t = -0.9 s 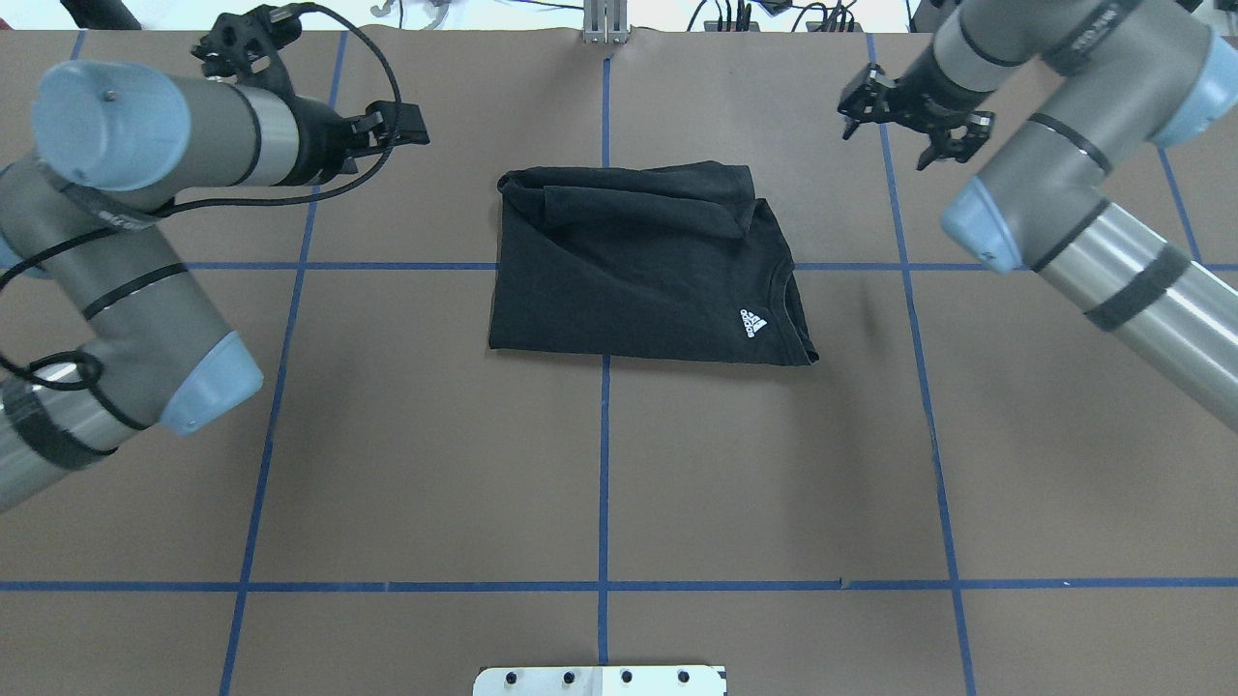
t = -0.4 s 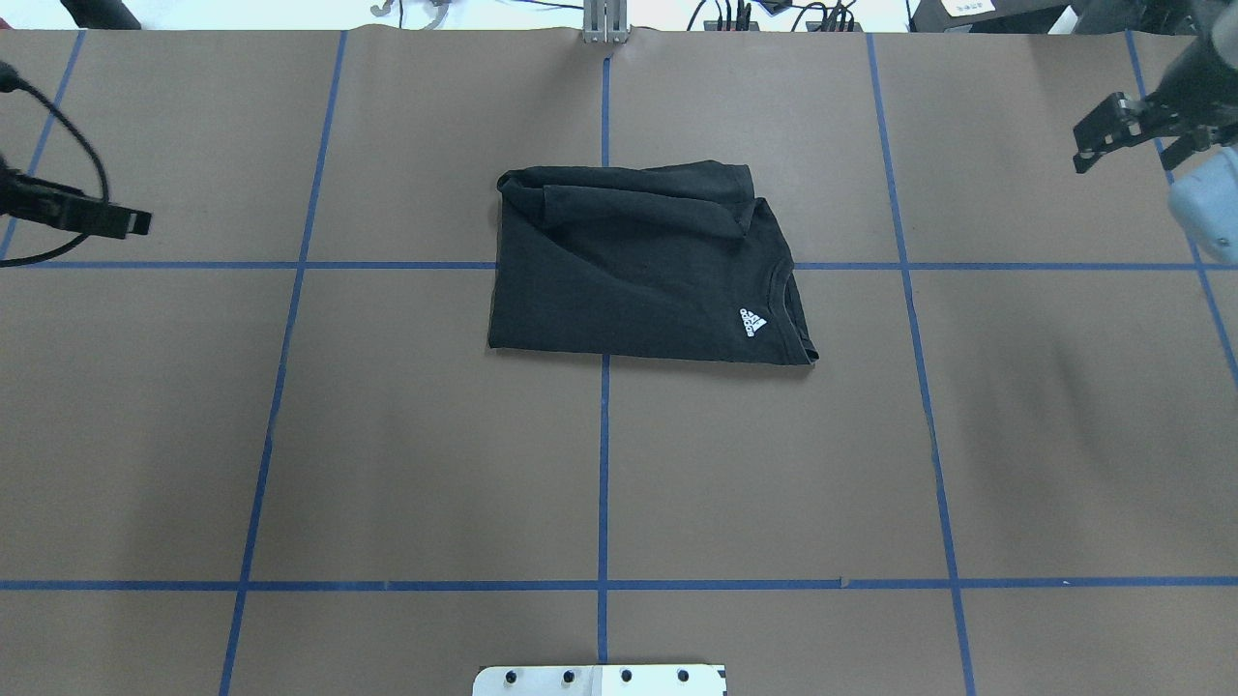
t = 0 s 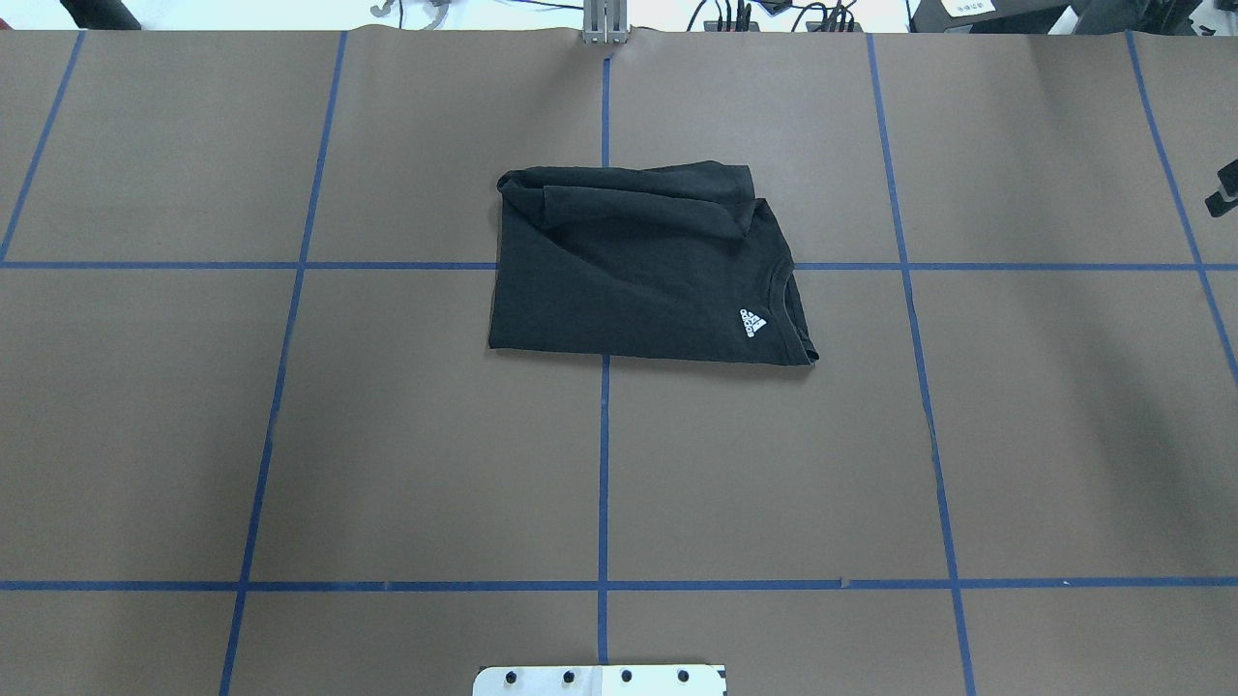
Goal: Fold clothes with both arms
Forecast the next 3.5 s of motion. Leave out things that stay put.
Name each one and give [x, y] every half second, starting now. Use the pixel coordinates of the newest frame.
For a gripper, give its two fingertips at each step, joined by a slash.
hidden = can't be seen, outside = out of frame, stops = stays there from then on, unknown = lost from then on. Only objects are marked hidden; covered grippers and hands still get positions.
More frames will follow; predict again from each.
robot's right gripper: [1218, 210]/outside outside outside outside outside outside stops

